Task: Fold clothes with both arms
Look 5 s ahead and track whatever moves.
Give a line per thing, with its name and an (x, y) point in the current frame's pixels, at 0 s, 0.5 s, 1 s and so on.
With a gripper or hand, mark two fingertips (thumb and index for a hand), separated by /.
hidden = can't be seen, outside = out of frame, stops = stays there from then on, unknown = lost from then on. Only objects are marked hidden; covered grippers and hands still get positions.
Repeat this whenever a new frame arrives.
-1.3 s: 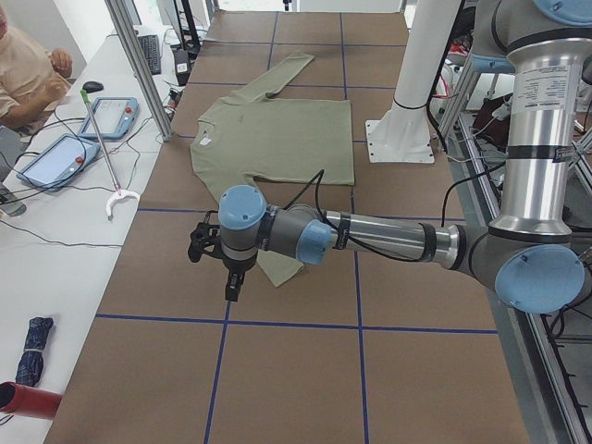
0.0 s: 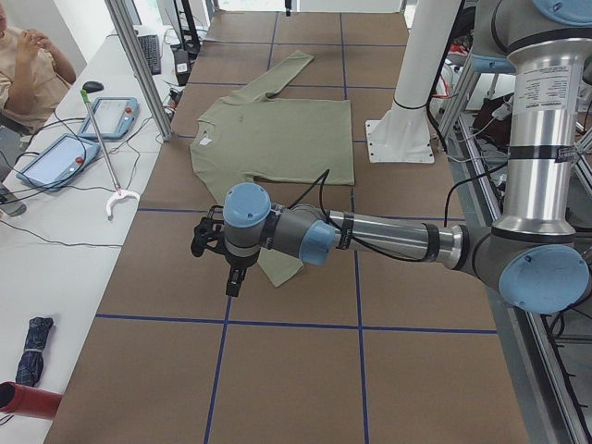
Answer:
hand on the left: (32, 33)/(43, 36) (32, 31)/(37, 33) (32, 30)/(32, 29) (32, 28)/(27, 26) (34, 30)/(28, 29) (35, 33)/(30, 33) stops
robot's left gripper: (234, 290)/(244, 259) (236, 280)/(247, 249) (236, 279)/(247, 248) (236, 279)/(247, 247) (236, 279)/(247, 248) (236, 279)/(247, 248) (236, 278)/(247, 247) (235, 278)/(247, 247) (235, 278)/(247, 247) (235, 279)/(247, 248) (232, 273)/(245, 243)
robot's right gripper: (289, 17)/(290, 11) (295, 28)/(294, 22) (296, 34)/(296, 29) (292, 41)/(293, 36) (293, 46)/(294, 41) (296, 50)/(296, 45) (298, 52)/(298, 47) (299, 54)/(299, 48) (299, 54)/(299, 52) (297, 52)/(297, 52) (290, 48)/(290, 48)

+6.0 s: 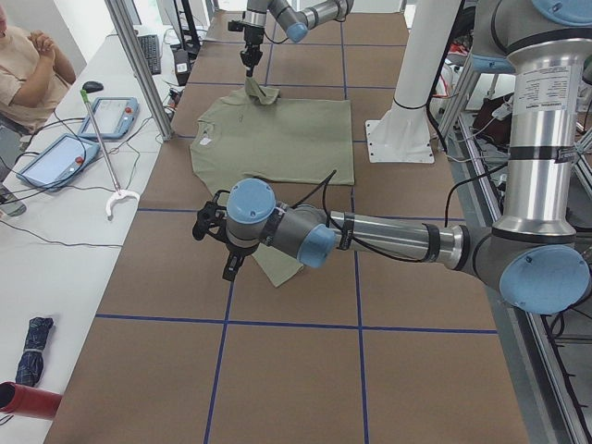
hand on the left: (37, 37)/(32, 35) (38, 37)/(33, 35) (38, 38)/(34, 35) (39, 38)/(35, 35) (38, 37)/(34, 35) (37, 37)/(34, 34) (37, 36)/(33, 33) (36, 36)/(33, 32) (36, 35)/(32, 30) (36, 31)/(32, 26) (36, 31)/(32, 21)
hand on the right: (37, 33)/(30, 36) (38, 34)/(31, 36) (39, 34)/(32, 37) (40, 34)/(33, 37) (39, 33)/(32, 36) (38, 33)/(31, 35) (37, 31)/(30, 33) (37, 30)/(29, 31) (36, 28)/(29, 28) (37, 26)/(30, 23) (38, 27)/(32, 23)
robot's left gripper: (232, 273)/(245, 242) (232, 274)/(245, 244) (231, 275)/(244, 244) (232, 270)/(244, 241) (244, 262)/(252, 235) (257, 284)/(263, 257) (267, 291)/(271, 266) (271, 288)/(275, 266) (275, 286)/(278, 268) stops
robot's right gripper: (249, 78)/(249, 78) (240, 124)/(241, 124) (240, 145)/(241, 144) (235, 153)/(243, 150) (234, 129)/(248, 127) (248, 82)/(260, 83) (256, 66)/(267, 68) stops

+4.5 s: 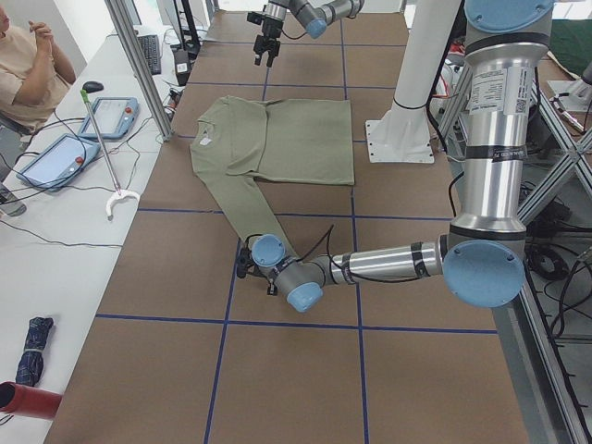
olive green long-sleeve shirt: (266, 156) (266, 156) (266, 156) (266, 156) (266, 156) (266, 156) (266, 156) (266, 154) (266, 151) (268, 144) (269, 139)
robot's left gripper: (276, 288)/(279, 270) (276, 287)/(278, 271) (277, 282)/(278, 277) (277, 286)/(279, 274) (277, 288)/(279, 274) (277, 287)/(279, 275) (277, 277)/(277, 277) (272, 239)/(272, 238) (260, 170)/(261, 170) (251, 108)/(251, 107) (245, 76)/(245, 76)
robot's right gripper: (258, 67)/(268, 68) (258, 67)/(268, 68) (257, 67)/(268, 68) (257, 66)/(268, 68) (257, 66)/(268, 68) (258, 66)/(269, 68) (258, 66)/(269, 68) (258, 63)/(269, 64) (260, 56)/(268, 55) (269, 41)/(275, 39) (273, 32)/(279, 30)

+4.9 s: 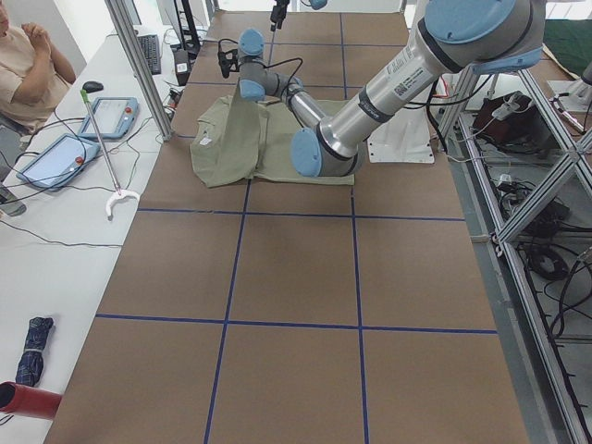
robot's left gripper: (244, 79)/(244, 78) (252, 77)/(252, 76) (260, 83)/(259, 78) (270, 83)/(266, 64) (283, 99)/(279, 80) (293, 128)/(293, 108) (294, 145)/(295, 126) stops
robot's right gripper: (273, 33)/(278, 30) (274, 30)/(280, 27) (275, 29)/(281, 27) (278, 34)/(284, 32) (292, 59)/(299, 55) (313, 86)/(320, 82) (330, 99)/(338, 94) (338, 102)/(347, 97) (345, 104)/(354, 99) stops

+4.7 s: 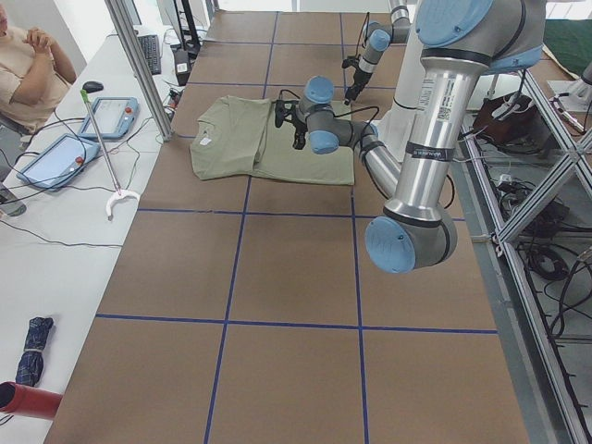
robot's left gripper: (294, 146)/(295, 127) (294, 146)/(295, 126) (296, 148)/(294, 128) (314, 159)/(310, 140) (342, 178)/(336, 161) (348, 185)/(342, 170) (351, 186)/(346, 173) (353, 188)/(349, 177) (353, 181)/(353, 180) (362, 168)/(362, 167) (366, 156)/(366, 155)
robot's right gripper: (346, 105)/(353, 100) (349, 104)/(351, 102) (351, 102)/(351, 102) (351, 96)/(351, 96) (351, 96)/(351, 96) (351, 96)/(351, 96) (351, 96)/(351, 96) (351, 96)/(351, 96) (351, 96)/(351, 96) (353, 92)/(353, 92) (355, 86)/(355, 86)

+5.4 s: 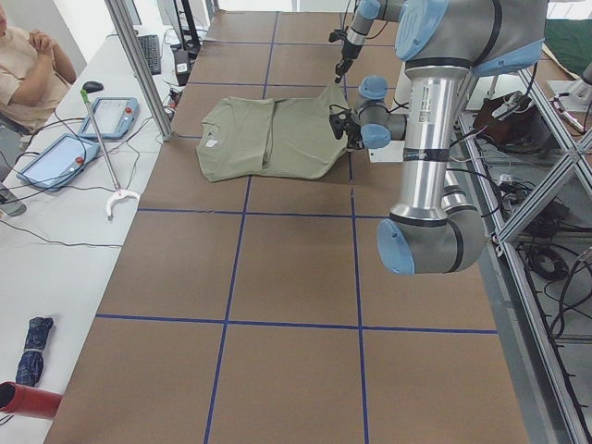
olive green long-sleeve shirt: (274, 136) (261, 137) (252, 138) (249, 138) (246, 138) stops
robot's left gripper: (349, 148)/(349, 147) (303, 148)/(303, 148) (261, 149)/(260, 148) (238, 157)/(238, 157) (224, 167)/(224, 167) (220, 172)/(220, 172) (218, 172)/(218, 172) (218, 170)/(218, 169) (217, 172)/(217, 168) (215, 169)/(215, 165) (221, 167)/(221, 163)
robot's right gripper: (338, 83)/(338, 83) (303, 80)/(303, 80) (269, 75)/(269, 75) (247, 82)/(247, 82) (236, 91)/(236, 91) (232, 90)/(232, 90) (233, 93)/(233, 92) (233, 93)/(234, 93) (232, 94)/(234, 92) (234, 91)/(240, 87) (261, 85)/(269, 82)

